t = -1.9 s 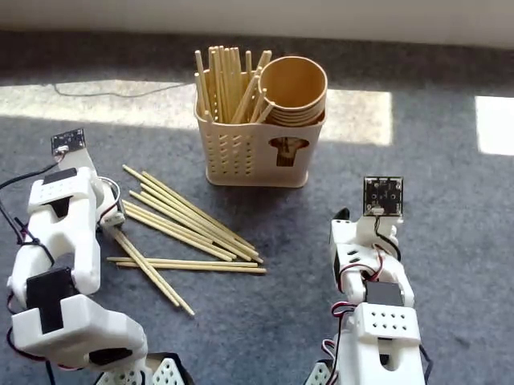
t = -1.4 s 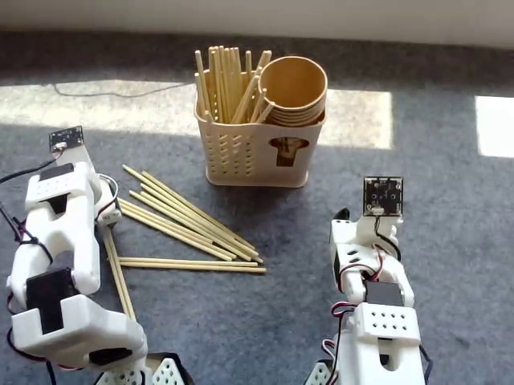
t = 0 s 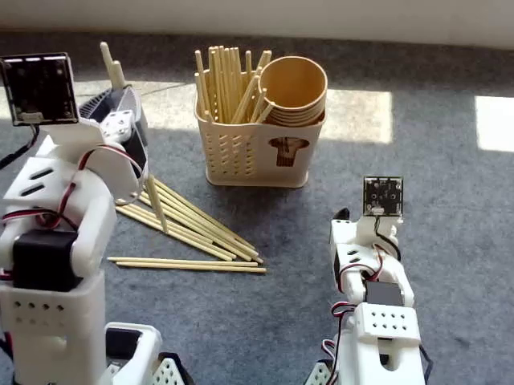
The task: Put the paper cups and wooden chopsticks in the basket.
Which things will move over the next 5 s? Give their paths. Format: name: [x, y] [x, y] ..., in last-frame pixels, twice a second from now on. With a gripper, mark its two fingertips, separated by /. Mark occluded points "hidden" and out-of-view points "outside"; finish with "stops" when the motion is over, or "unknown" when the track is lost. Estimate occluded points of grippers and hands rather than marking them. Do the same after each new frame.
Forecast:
wooden chopstick: [141, 144] [162, 113] [183, 81] [204, 50] [225, 103] [236, 128] stops
wooden chopstick: [133, 134] [155, 103] [177, 72] [200, 42] [211, 88] [215, 108] stops
left gripper: [112, 89]/[127, 86] [136, 59]/[152, 57] [160, 30]/[176, 29] [185, 0]/[201, 0] [182, 22]/[205, 21] [130, 75]/[158, 73] [73, 152]/[100, 148] [41, 221]/[68, 214] [56, 234]/[81, 227] [71, 248]/[94, 240] [74, 250]/[96, 242]
right gripper: [345, 209]/[369, 210] [345, 209]/[369, 210] [345, 209]/[369, 210] [345, 209]/[369, 210] [345, 209]/[369, 210] [345, 209]/[369, 210] [345, 214]/[369, 214] [337, 222]/[360, 221] [294, 233]/[314, 225] [251, 243]/[268, 229] [229, 245]/[243, 232]

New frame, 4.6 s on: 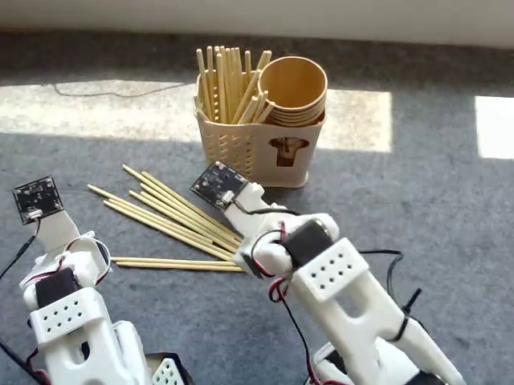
wooden chopstick: [199, 220] [199, 220] [199, 219] [199, 218] [214, 221] [209, 237] [210, 237] [210, 237] [221, 243] [260, 263] [254, 245]
right gripper: [243, 245]/[259, 229] [228, 245]/[241, 232] [225, 243]/[236, 231] [227, 239]/[234, 232] [234, 240]/[239, 235] [267, 271]/[271, 265] [261, 274]/[268, 265] [253, 273]/[261, 262] [234, 257]/[243, 246] [229, 248]/[237, 239] [233, 233]/[240, 226]

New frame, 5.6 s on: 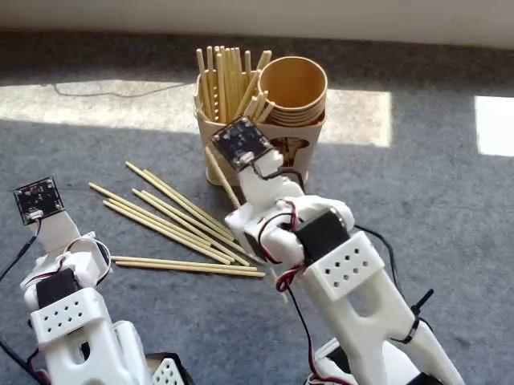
wooden chopstick: [246, 224] [235, 140] [223, 56] [238, 50] [235, 80] [230, 107] [224, 116] stops
left gripper: [74, 250]/[96, 242] [74, 250]/[96, 242] [74, 250]/[96, 242] [74, 250]/[96, 242] [74, 250]/[96, 242] [74, 250]/[96, 242] [74, 250]/[96, 242] [65, 253]/[88, 245] [56, 256]/[78, 247] [50, 259]/[73, 249] [45, 261]/[67, 251]
right gripper: [239, 214]/[244, 210] [233, 113]/[243, 111] [228, 12]/[241, 12] [236, 31]/[245, 30] [230, 72]/[239, 70] [224, 88]/[243, 80] [221, 96]/[249, 81] [225, 126]/[256, 110] [218, 163]/[247, 146] [203, 193]/[226, 176] [188, 224]/[206, 207]

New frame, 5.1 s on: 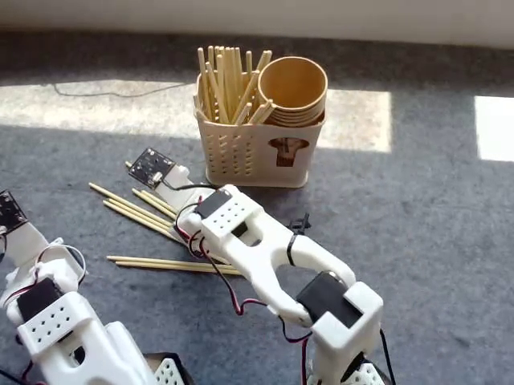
wooden chopstick: hidden [193, 220] [193, 221] [195, 223] [203, 227] [228, 231] [218, 163] [226, 95] [233, 81] [231, 94] [229, 108]
wooden chopstick: [180, 201] [179, 208] [187, 217] [199, 226] stops
wooden chopstick: [202, 227] [202, 229] [207, 236] [214, 244] stops
right gripper: [185, 230]/[202, 213] [189, 225]/[202, 210] [194, 224]/[203, 213] [202, 229]/[208, 223] [224, 247]/[229, 241] [243, 252]/[249, 247] [228, 187]/[236, 182] [226, 111]/[236, 108] [228, 85]/[241, 81] [225, 87]/[240, 79] [222, 89]/[239, 78]

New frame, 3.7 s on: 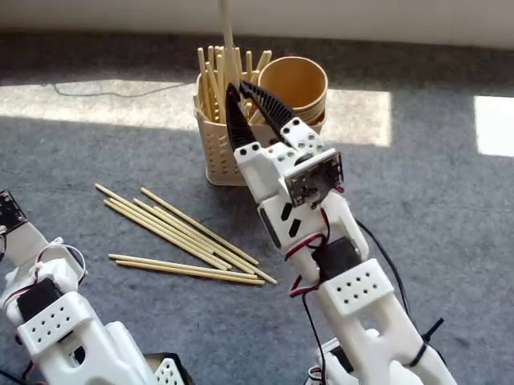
wooden chopstick: [234, 72] [232, 86] [230, 100] [229, 108] stops
wooden chopstick: [200, 226] [200, 226] [200, 226] [200, 226] [200, 226] [200, 226] [200, 226] [200, 228] [202, 231] [204, 229] [207, 235]
right gripper: [230, 84]/[241, 82] [227, 86]/[240, 80] [224, 88]/[240, 79] [225, 94]/[243, 83] [208, 137]/[225, 124] [178, 206]/[192, 191] [187, 233]/[200, 218] [198, 238]/[209, 225] [205, 235]/[213, 224] [207, 234]/[212, 226] [209, 239]/[214, 233]

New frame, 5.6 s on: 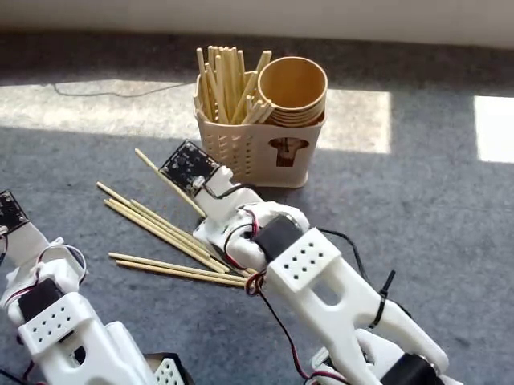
wooden chopstick: [198, 210] [200, 175] [209, 130] [219, 82] [224, 48] [219, 63] [221, 87] [222, 111] stops
right gripper: [204, 219]/[210, 214] [201, 184]/[210, 180] [207, 136]/[217, 132] [215, 85]/[225, 81] [220, 48]/[230, 45] [216, 69]/[224, 66] [217, 83]/[229, 77] [209, 108]/[225, 97] [189, 173]/[204, 160] [177, 224]/[191, 211] [181, 237]/[191, 227]

